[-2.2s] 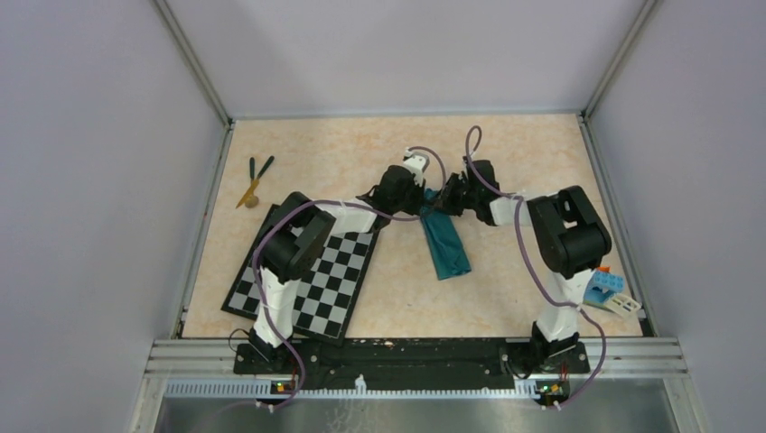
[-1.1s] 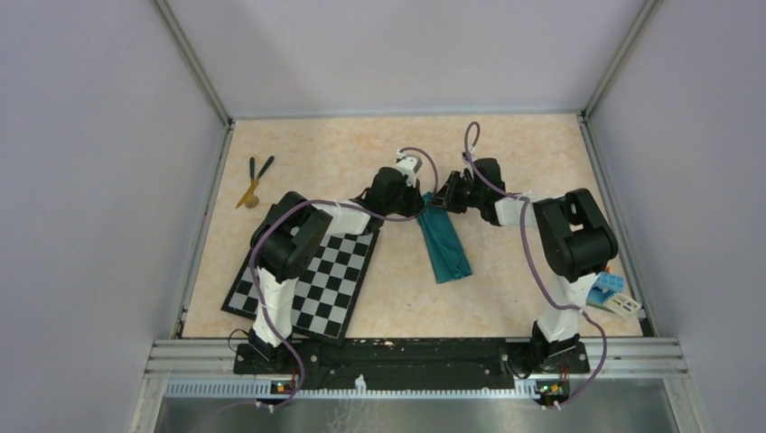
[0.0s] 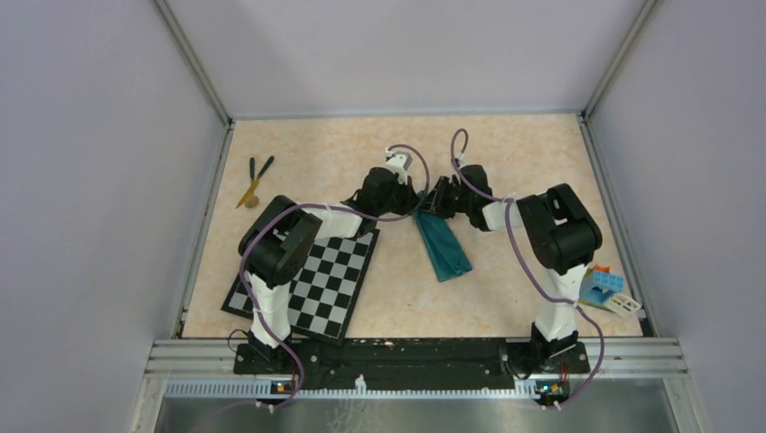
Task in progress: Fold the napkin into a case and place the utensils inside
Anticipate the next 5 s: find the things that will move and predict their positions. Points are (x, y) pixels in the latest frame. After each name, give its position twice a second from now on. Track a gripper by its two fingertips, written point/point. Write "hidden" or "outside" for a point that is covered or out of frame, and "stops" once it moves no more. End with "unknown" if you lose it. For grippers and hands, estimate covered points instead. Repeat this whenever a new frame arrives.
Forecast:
robot's left gripper: (422, 201)/(422, 201) (422, 201)/(422, 201) (422, 202)/(422, 202) (415, 205)/(424, 207) (405, 206)/(409, 206) (410, 210)/(412, 210) (405, 227)/(420, 225) (412, 267)/(421, 264) (417, 273)/(420, 271) stops
robot's right gripper: (416, 207)/(418, 208) (424, 202)/(430, 205) (420, 205)/(420, 205) (424, 205)/(427, 207) (430, 210)/(430, 210) (415, 211)/(415, 211) (423, 218)/(439, 216) (427, 250)/(435, 247) (433, 261)/(442, 257) (434, 263)/(437, 261) (438, 257)/(438, 257)

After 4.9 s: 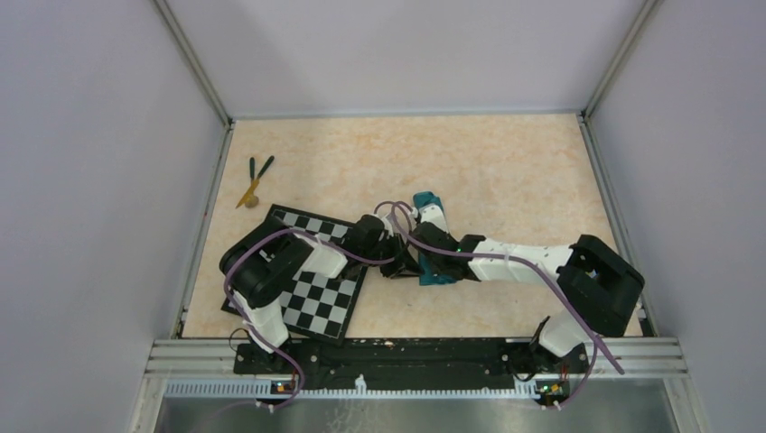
teal napkin: (434, 239) (433, 240) (429, 240) (424, 240) (422, 239) (424, 239) (426, 239) (426, 239) (423, 239) stops
robot's left gripper: (421, 274)/(423, 272) (427, 276)/(427, 276) (431, 278)/(431, 278) (431, 278)/(433, 277) (408, 261)/(412, 259) (425, 232)/(425, 232) (418, 233)/(418, 233) (416, 233)/(416, 233) (414, 233)/(414, 233) (413, 218)/(419, 217) (386, 200)/(388, 200)
robot's right gripper: (438, 259)/(438, 259) (428, 257)/(428, 257) (431, 264)/(431, 264) (427, 263)/(427, 263) (425, 260)/(425, 260) (426, 261)/(426, 261) (427, 261)/(433, 262) (417, 243)/(420, 243) (426, 269)/(427, 269) (418, 241)/(424, 240) (412, 228)/(414, 229)

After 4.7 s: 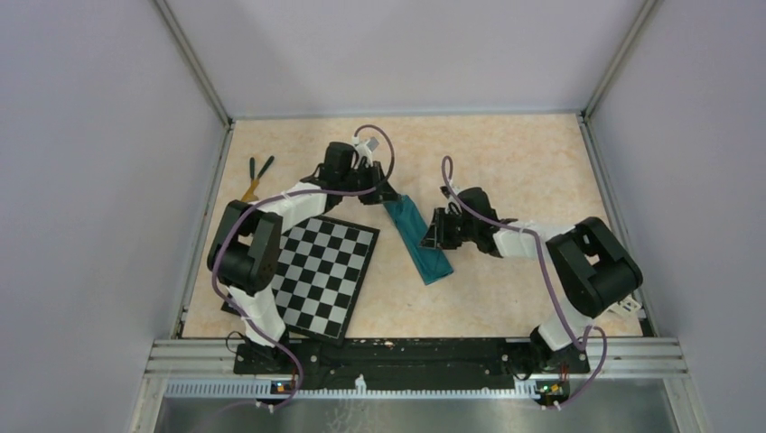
teal napkin: (419, 238) (419, 238) (418, 238) (417, 238) (417, 238) (416, 238) (418, 237) (417, 236) (402, 240) (413, 246) (423, 247)
robot's left gripper: (399, 199)/(400, 199) (383, 199)/(385, 198) (388, 209)/(389, 209) (383, 206)/(388, 205) (400, 210)/(401, 210) (384, 196)/(394, 192) (347, 198)/(359, 192) (341, 200)/(353, 194) (338, 202)/(350, 196) (345, 208)/(355, 202) (405, 218)/(413, 216)
robot's right gripper: (420, 243)/(424, 243) (404, 218)/(404, 218) (397, 212)/(397, 212) (397, 213)/(397, 213) (403, 212)/(411, 214) (400, 242)/(418, 231) (402, 248)/(419, 238) (405, 242)/(407, 241) (398, 244)/(398, 244) (418, 251)/(418, 251) (447, 224)/(459, 227)

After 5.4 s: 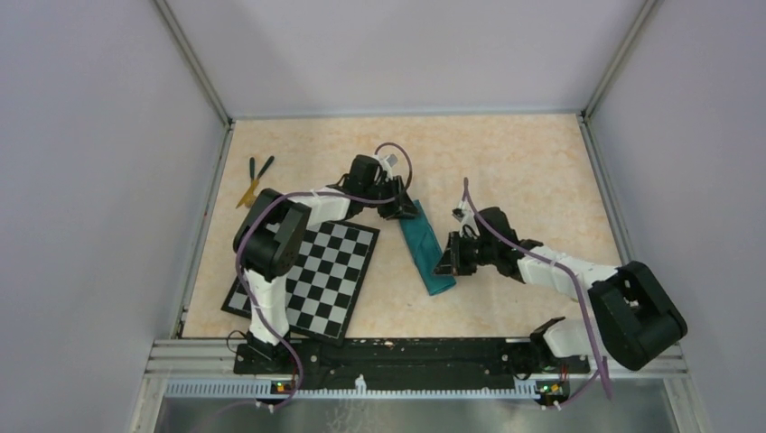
teal napkin: (427, 246) (429, 245) (430, 242) (432, 240) (441, 236) (455, 222) (467, 200) (481, 170) (493, 156) stops
robot's left gripper: (415, 216)/(420, 214) (417, 206)/(426, 203) (418, 205)/(426, 202) (412, 204)/(423, 200) (411, 230)/(421, 227) (453, 193)/(463, 191) (408, 182)/(423, 182) (382, 206)/(397, 209) (361, 209)/(381, 211) (287, 197)/(314, 186) (254, 214)/(268, 197)
robot's right gripper: (432, 272)/(432, 272) (441, 270)/(442, 270) (449, 273)/(450, 273) (444, 263)/(445, 263) (444, 266)/(447, 266) (454, 243)/(458, 244) (452, 231)/(459, 233) (461, 184)/(466, 189) (466, 167)/(476, 174) (406, 211)/(425, 207) (417, 239)/(434, 233)

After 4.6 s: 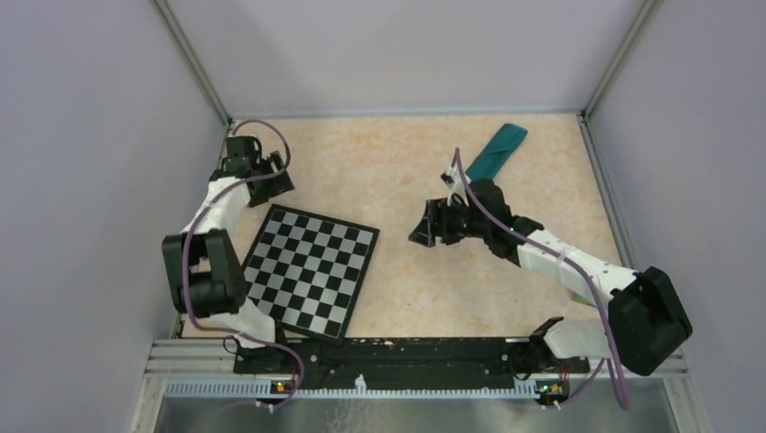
gold spoon with dark handle: hidden (251, 183) (251, 183) (253, 183) (257, 183) (263, 164) (372, 139) (436, 158) (440, 159) (444, 157) (482, 159)
robot's left gripper: (269, 199)/(293, 188) (254, 220)/(264, 202) (253, 208)/(255, 194) (253, 209)/(254, 198) (255, 202)/(255, 202) (261, 187)/(261, 187) (360, 171)/(360, 171) (420, 191)/(420, 191) (426, 193)/(426, 193) (434, 193)/(434, 193) (447, 169)/(458, 168)
robot's right gripper: (410, 236)/(429, 231) (417, 240)/(435, 233) (423, 237)/(441, 231) (427, 233)/(445, 229) (434, 232)/(454, 228) (439, 234)/(463, 230) (414, 210)/(430, 216) (426, 181)/(430, 186) (431, 187)/(434, 190) (439, 187)/(439, 187) (480, 182)/(480, 182)

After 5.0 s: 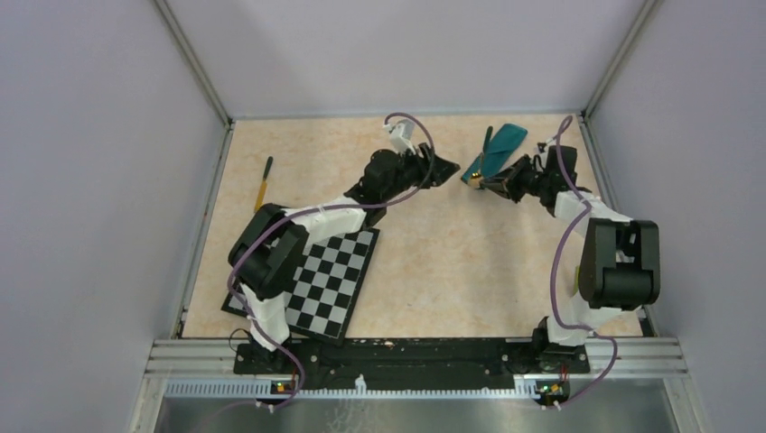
gold spoon with dark handle: (482, 159) (483, 186) (484, 191) (487, 188) (490, 179) (494, 170) (496, 165) (497, 161) (497, 158) stops
robot's left gripper: (448, 168)/(458, 167) (473, 184)/(477, 186) (478, 174)/(479, 174) stops
robot's right gripper: (481, 182)/(481, 182) (489, 201)/(489, 201) (491, 205)/(491, 205) (492, 201)/(492, 201) (491, 198)/(491, 198) (496, 181)/(496, 181) (497, 177)/(497, 177) (495, 173)/(495, 173) (495, 169)/(495, 169) (486, 169)/(486, 169) (487, 166)/(487, 166)

